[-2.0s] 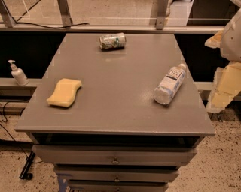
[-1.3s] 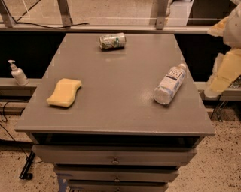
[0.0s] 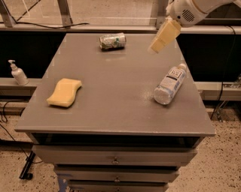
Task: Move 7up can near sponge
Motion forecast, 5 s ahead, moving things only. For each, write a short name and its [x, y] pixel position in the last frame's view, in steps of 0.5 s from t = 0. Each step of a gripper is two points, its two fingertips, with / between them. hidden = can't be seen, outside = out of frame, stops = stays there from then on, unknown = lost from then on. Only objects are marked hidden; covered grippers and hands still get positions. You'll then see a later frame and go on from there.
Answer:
robot gripper: [152, 52]/[166, 11] [137, 52]/[150, 13] [121, 52]/[135, 16] [109, 56]/[121, 23] [105, 57]/[116, 26] [106, 57]/[116, 27] [106, 56]/[116, 27] [105, 55]/[114, 28] [105, 54]/[113, 33] [108, 53]/[112, 40] [109, 51]/[112, 40]

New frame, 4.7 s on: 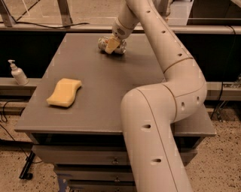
7up can: [112, 45] [113, 42] [113, 34] [111, 29] [108, 33] [104, 38] [101, 50] [98, 65] [95, 76] [91, 85] [89, 85]
robot gripper: [108, 52]/[112, 43] [110, 50]/[112, 39] [109, 43]/[111, 32] [107, 39]/[110, 28] [104, 44]/[106, 32] [101, 49]/[103, 35] [100, 61]/[98, 47] [100, 75]/[95, 61] [97, 86]/[91, 72] [94, 94]/[87, 81] [93, 95]/[85, 81]

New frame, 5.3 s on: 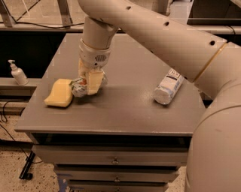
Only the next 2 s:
7up can: [89, 84] [91, 83] [100, 83] stops
robot gripper: [92, 94]/[84, 81] [93, 96]/[82, 76] [98, 101]/[76, 64] [106, 80]/[91, 47] [119, 47]/[117, 34]

